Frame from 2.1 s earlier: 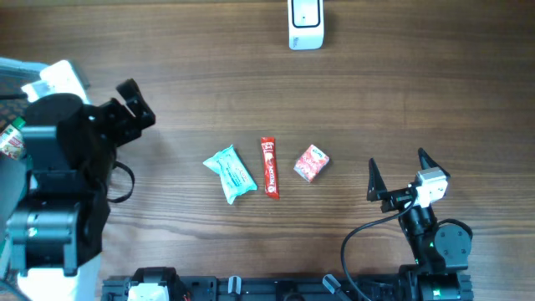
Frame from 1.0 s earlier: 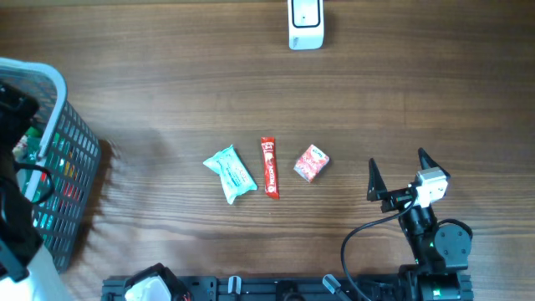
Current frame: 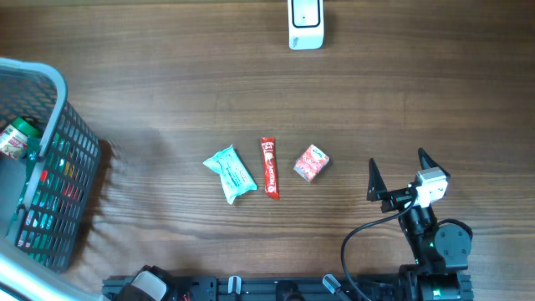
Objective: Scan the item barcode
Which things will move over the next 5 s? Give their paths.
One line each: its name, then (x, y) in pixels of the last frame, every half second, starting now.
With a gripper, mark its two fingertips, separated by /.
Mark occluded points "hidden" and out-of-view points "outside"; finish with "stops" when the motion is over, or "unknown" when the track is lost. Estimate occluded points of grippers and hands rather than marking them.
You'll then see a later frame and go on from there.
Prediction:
green 3M gloves pack: (40, 194) (40, 194) (41, 189) (42, 183) (43, 177) (18, 150) (23, 140) (13, 60) (171, 93) (240, 121) (267, 117)
small jar with green lid: (18, 139) (18, 139) (18, 140) (19, 140) (19, 141) hidden hidden (27, 145) hidden (27, 145) (27, 145)
grey plastic basket: (29, 167) (29, 167) (30, 168) (30, 168) (31, 169) (33, 171) (38, 176) stops
robot's left gripper: outside outside (6, 206)/outside (56, 226)/(30, 195) (51, 224)/(51, 223) (1, 185)/(1, 185) outside outside (179, 95)/(179, 95) (232, 105)/(232, 106) (240, 103)/(240, 103)

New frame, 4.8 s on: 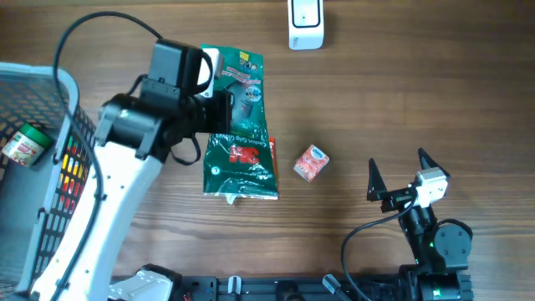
green 3M gloves pack: (237, 124) (313, 106) (355, 140) stops
robot's left gripper: (224, 108)/(225, 108) (297, 93)/(298, 93) (329, 127)/(347, 122) (212, 75)/(252, 55) outside/(34, 91) outside/(22, 106) outside/(29, 106) outside/(29, 107) outside/(15, 113) outside/(4, 145) (29, 164)/(68, 147)

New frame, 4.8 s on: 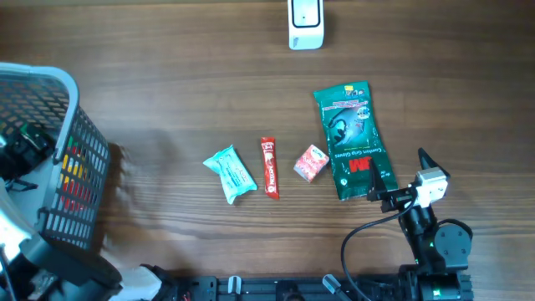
red sauce bottle with yellow label: (74, 175) (74, 176) (73, 178) (72, 180) (52, 170) (23, 152) hidden (208, 87) (287, 130) (294, 142) (293, 141)
robot's left gripper: (16, 169)/(53, 142) (49, 171)/(85, 158) (67, 192)/(95, 181) (64, 202)/(101, 187) (65, 198)/(83, 190) outside/(13, 152) (37, 86)/(65, 80) (219, 91)/(239, 95) (291, 153)/(307, 155) (282, 143)/(320, 142) (227, 77)/(274, 77)

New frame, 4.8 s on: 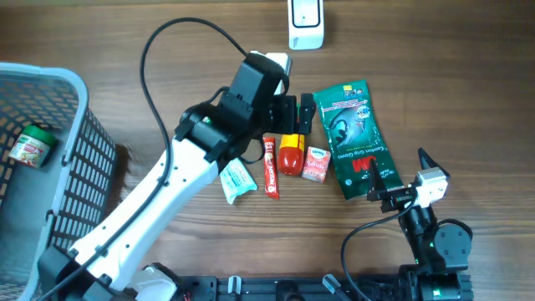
small jar with green lid: (33, 146) hidden hidden hidden hidden hidden (28, 132) (151, 104) (246, 138) (249, 153) (249, 152)
robot's left gripper: (269, 101)/(313, 106) (11, 83)/(42, 31) (5, 148)/outside (45, 161)/(5, 136) (61, 169)/(34, 152) (62, 178)/(42, 163) outside (161, 99)/(170, 69) (229, 148)/(253, 134) (230, 155)/(263, 139) (215, 143)/(252, 124)

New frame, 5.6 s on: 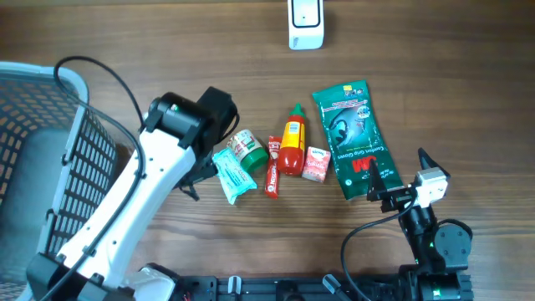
small pink packet: (316, 165) (316, 165) (316, 165) (316, 165) (316, 165) (316, 164) (313, 161) (339, 134) stops
robot's left gripper: (142, 190)/(188, 174) (137, 206)/(182, 189) stops
robot's right gripper: (372, 160)/(417, 150) (374, 157)/(407, 154) (364, 154)/(386, 160) (340, 127)/(370, 130) (312, 142)/(327, 132) (311, 157)/(326, 145) (316, 151)/(318, 150) (349, 122)/(360, 129) (339, 118)/(370, 118) (346, 127)/(365, 123) (341, 135)/(352, 132)

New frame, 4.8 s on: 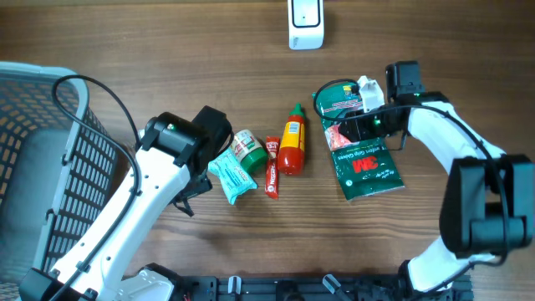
small pink packet: (341, 135) (340, 135) (333, 136) (319, 159) (300, 174) (302, 104) (305, 35) hidden hidden hidden hidden
robot's right gripper: (340, 132)/(357, 128) (342, 131)/(351, 130) (341, 123)/(342, 123) (331, 165)/(331, 166) (314, 187)/(315, 188) (335, 61)/(337, 62) (315, 5)/(317, 5) outside outside outside outside

